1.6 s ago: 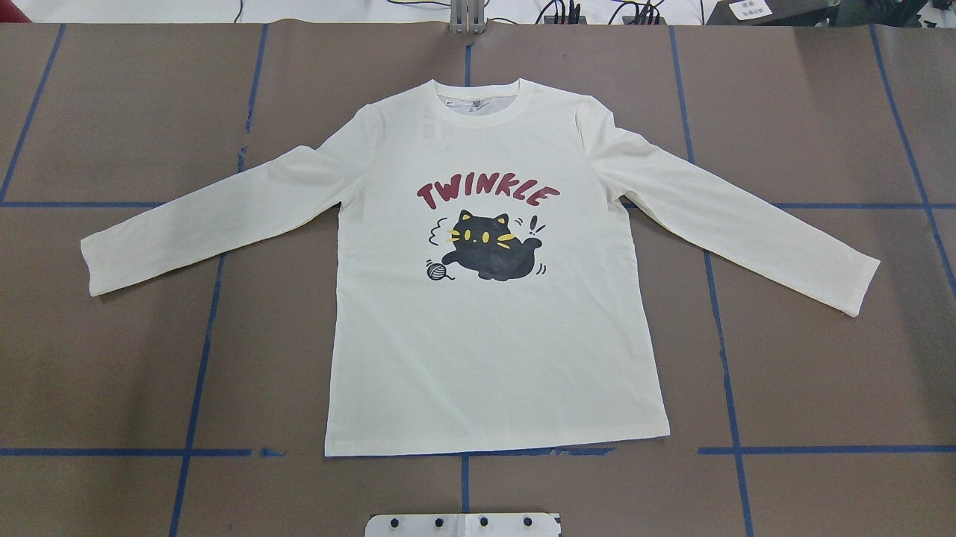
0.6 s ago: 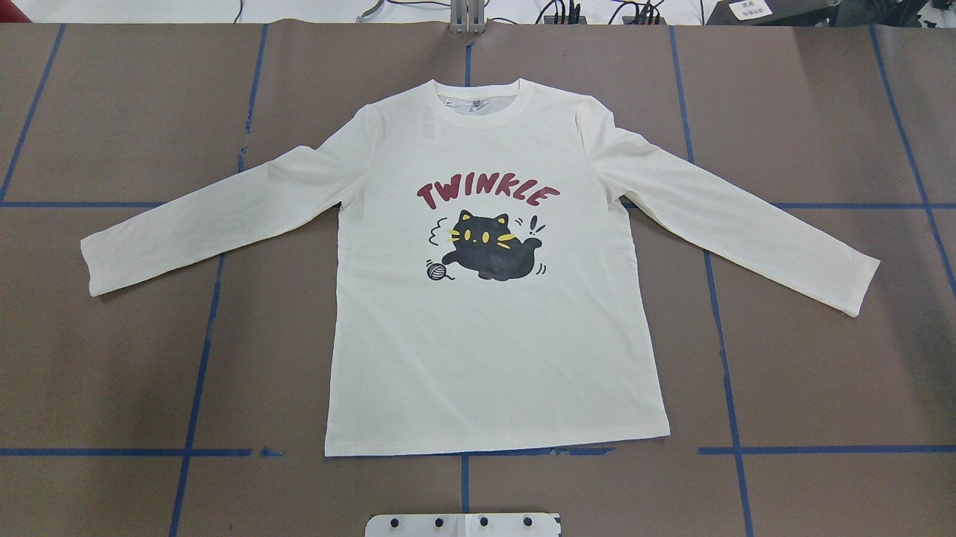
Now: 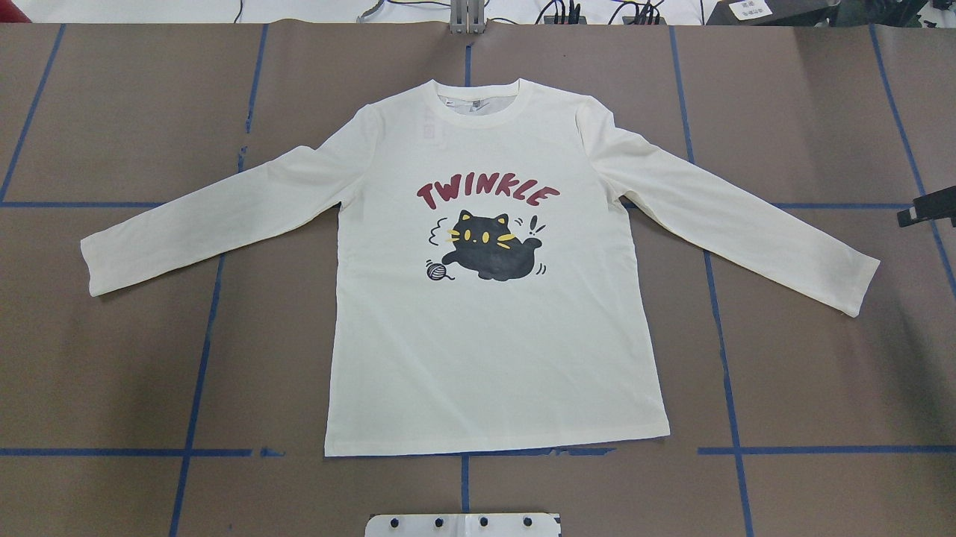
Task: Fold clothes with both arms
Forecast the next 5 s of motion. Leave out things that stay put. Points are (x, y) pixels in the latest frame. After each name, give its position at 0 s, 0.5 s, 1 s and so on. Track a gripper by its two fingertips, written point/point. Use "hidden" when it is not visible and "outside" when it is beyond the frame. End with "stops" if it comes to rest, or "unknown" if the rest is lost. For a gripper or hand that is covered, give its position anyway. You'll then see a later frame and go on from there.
white long-sleeve cat shirt: (485, 264) (485, 264) (485, 264) (485, 264) (485, 264) (485, 264) (482, 264) (473, 261) (462, 259) (454, 263) (448, 269)
robot's right gripper: (903, 220)/(952, 219) (832, 262)/(880, 260) (835, 274)/(885, 272) (839, 278)/(889, 277) (841, 282)/(872, 281) (843, 278)/(847, 278) (828, 263)/(829, 263) (754, 195)/(755, 195) (624, 79)/(625, 79) (431, 57)/(433, 58) (381, 113)/(382, 113)

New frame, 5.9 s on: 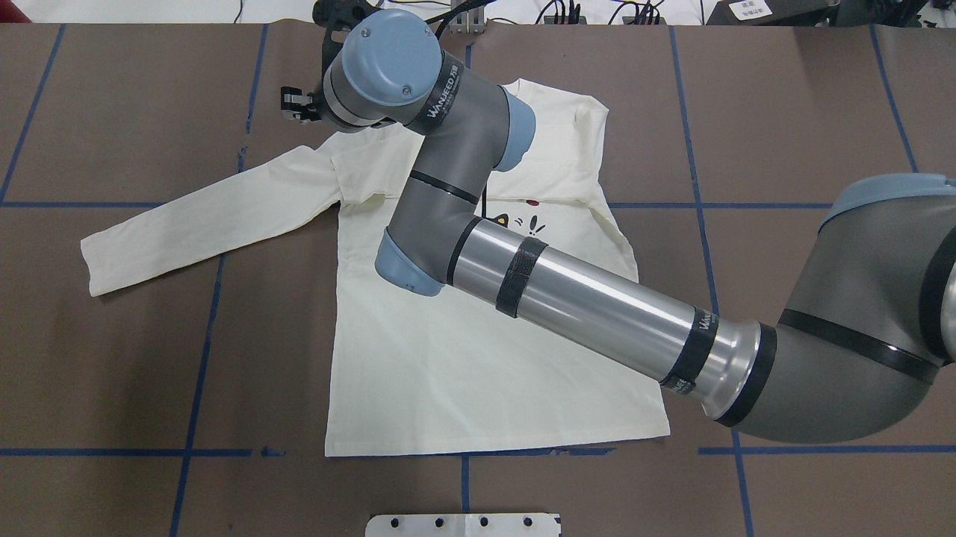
white long-sleeve cat shirt: (448, 270) (450, 270) (451, 270) (451, 270) (451, 270) (451, 270) (452, 270) (452, 270) (454, 270) (455, 270) (467, 270)
robot's left gripper: outside outside outside (17, 249)/(75, 241) (46, 248)/(101, 238) (50, 252)/(105, 243) (63, 265)/(117, 256) (76, 264)/(113, 258) (98, 260)/(102, 259) (119, 253)/(120, 253) (200, 190)/(202, 190)
robot's right gripper: (305, 118)/(347, 123) (322, 110)/(384, 123) (491, 111)/(552, 121) (665, 140)/(728, 136) (732, 160)/(793, 152) (739, 164)/(800, 157) (740, 163)/(801, 156) (739, 162)/(801, 155) (740, 162)/(801, 155) (744, 161)/(806, 154) (791, 167)/(853, 160)

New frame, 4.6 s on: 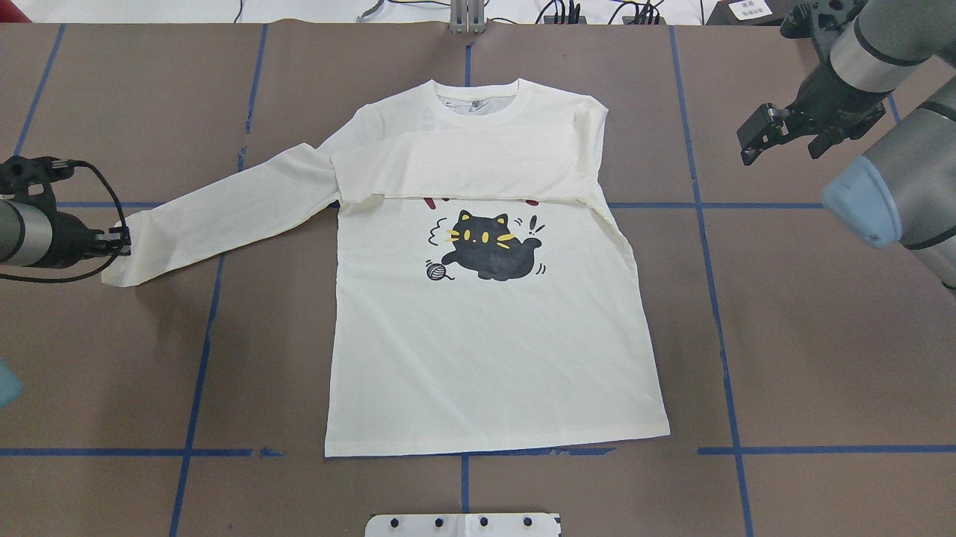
white long-sleeve cat shirt: (456, 270) (469, 270) (481, 269) (487, 273) stops
robot's left gripper: (128, 248)/(129, 247) (215, 177)/(216, 177) (367, 76)/(368, 76) (519, 73)/(521, 72) (561, 116)/(568, 112) (563, 145)/(607, 124) (501, 179)/(556, 164) (383, 217)/(441, 216) (295, 245)/(355, 250) stops
robot's right gripper: (747, 161)/(809, 154) (805, 169)/(867, 162) (846, 179)/(908, 175) (847, 181)/(910, 177) (845, 180)/(908, 176) (843, 178)/(905, 174) (808, 181)/(870, 180) (706, 241)/(765, 250) (627, 364)/(686, 375) (620, 407)/(678, 417) (628, 410)/(682, 420)

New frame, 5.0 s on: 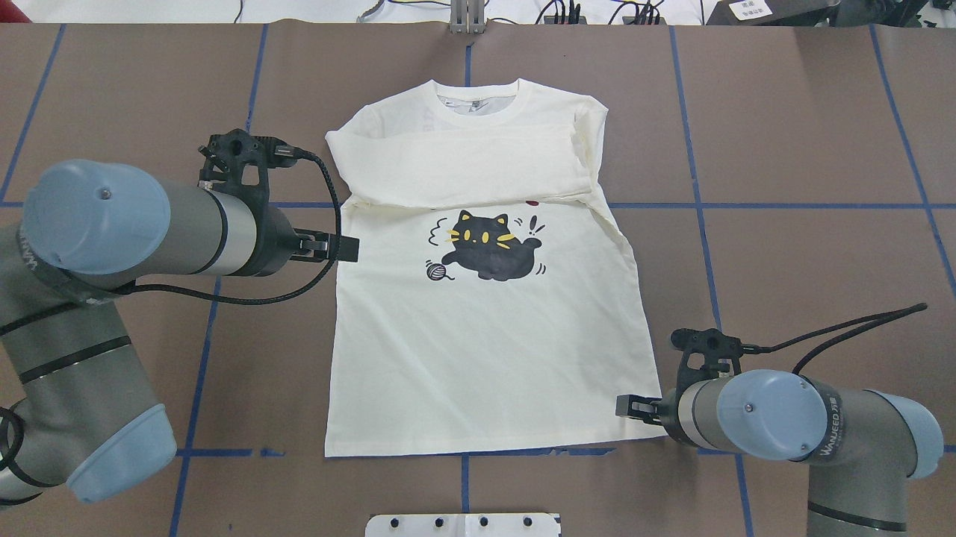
robot's left gripper: (291, 245)/(352, 251) (290, 245)/(351, 251) (290, 244)/(351, 250) (289, 245)/(350, 251) (289, 244)/(351, 250) (286, 248)/(347, 253) (293, 340)/(352, 330) (308, 433)/(361, 417) (300, 441)/(351, 425) (303, 446)/(343, 434) (312, 449)/(346, 439)
robot's right gripper: (628, 410)/(682, 420) (636, 412)/(680, 420) (638, 418)/(676, 424) (642, 419)/(679, 426) (654, 424)/(664, 426) (652, 422)/(654, 422) (645, 413)/(647, 413) (644, 405)/(645, 406) stops

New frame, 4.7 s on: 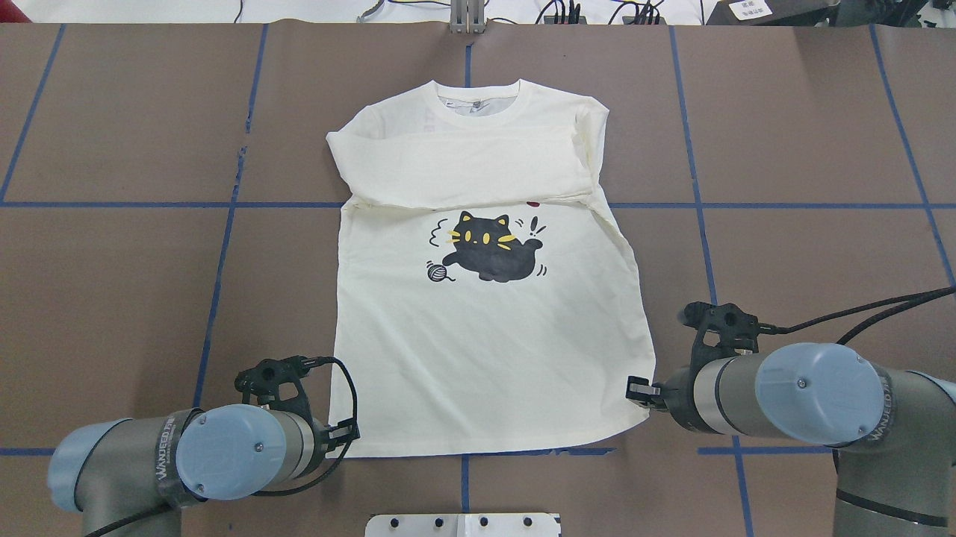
white long-sleeve cat shirt: (485, 274) (485, 274) (485, 274) (485, 274) (484, 309) (485, 371) (479, 365) (476, 326) (477, 285) (468, 265) (465, 258)
robot's left gripper: (307, 446)/(342, 436) (316, 453)/(348, 444) (329, 451)/(338, 449) (333, 444)/(334, 444) (327, 483)/(328, 483) outside (310, 531)/(311, 531) (289, 424)/(290, 424) (288, 302)/(289, 302) (269, 220)/(269, 220) (269, 206)/(270, 206)
robot's right gripper: (643, 400)/(644, 400) (644, 399)/(646, 399) (645, 397)/(646, 397) (648, 395)/(649, 395) (649, 425)/(651, 425) (696, 503)/(697, 504) (682, 468)/(683, 468) (664, 326)/(665, 327) (641, 221)/(642, 222) (632, 160)/(633, 161) (625, 153)/(626, 153)

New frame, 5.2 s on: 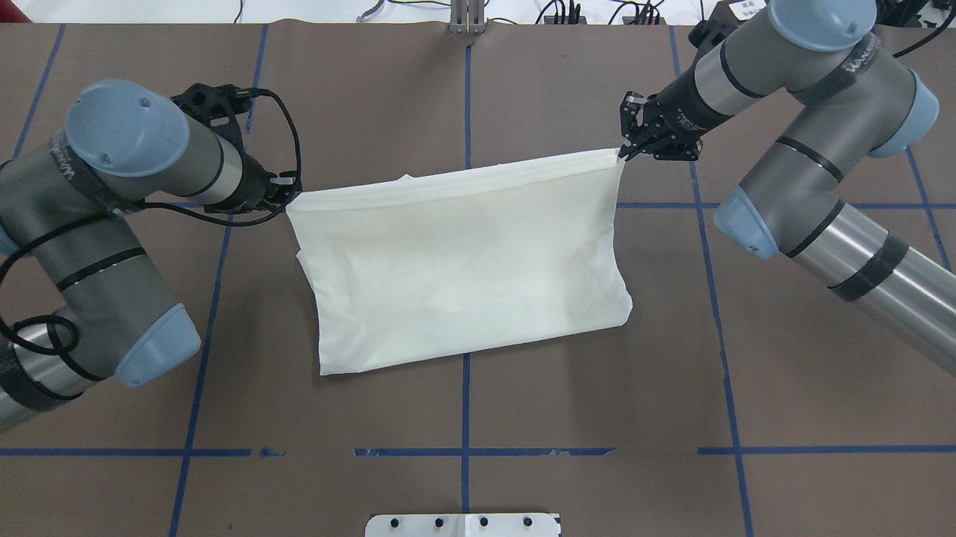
white long-sleeve cat shirt: (466, 258) (466, 268) (465, 268) (465, 268) (465, 268) (465, 268) (465, 268) (470, 273) (515, 313) (542, 344) (548, 360)
robot's left gripper: (279, 206)/(280, 206) (314, 221)/(315, 221) (311, 223)/(322, 220) (270, 212)/(326, 195) (257, 213)/(315, 196) (259, 213)/(318, 195) (259, 213)/(317, 196) (259, 215)/(318, 197) (261, 215)/(319, 198) (267, 219)/(325, 202) (308, 281)/(364, 256)
robot's right gripper: (622, 154)/(623, 155) (595, 170)/(596, 171) (585, 167)/(607, 180) (577, 181)/(625, 206) (590, 270)/(640, 289) (593, 299)/(642, 314) (594, 298)/(635, 311) (613, 303)/(615, 303) (661, 393)/(662, 393) (676, 518)/(679, 519) (648, 468)/(689, 480)

